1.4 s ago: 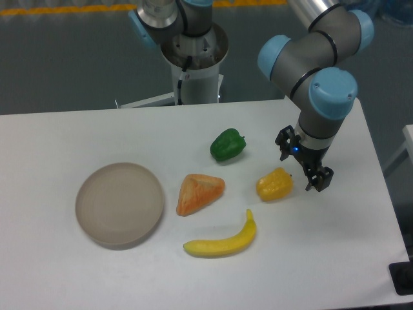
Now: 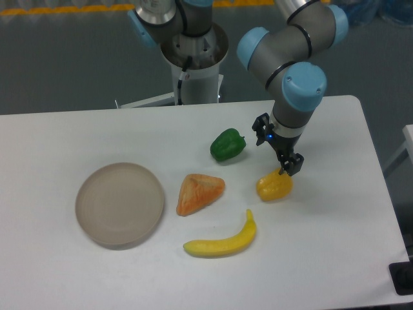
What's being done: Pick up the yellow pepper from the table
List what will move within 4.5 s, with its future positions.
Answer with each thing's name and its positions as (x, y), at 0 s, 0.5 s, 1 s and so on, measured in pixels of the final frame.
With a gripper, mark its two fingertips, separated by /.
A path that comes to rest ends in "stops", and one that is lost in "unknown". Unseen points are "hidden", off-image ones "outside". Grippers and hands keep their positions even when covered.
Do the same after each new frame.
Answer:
yellow pepper: (274, 185) (274, 185) (274, 185) (274, 185) (274, 185) (275, 186) (279, 183) (284, 175) (286, 176) (294, 169)
gripper: (282, 171)/(261, 145) (277, 170)/(257, 144) (278, 180)/(258, 155) (285, 187)/(265, 162) (285, 192)/(265, 167) (280, 197)/(265, 176) (278, 190)/(272, 182) (287, 180)/(279, 172) (289, 179)/(282, 173) (296, 171)/(290, 166)

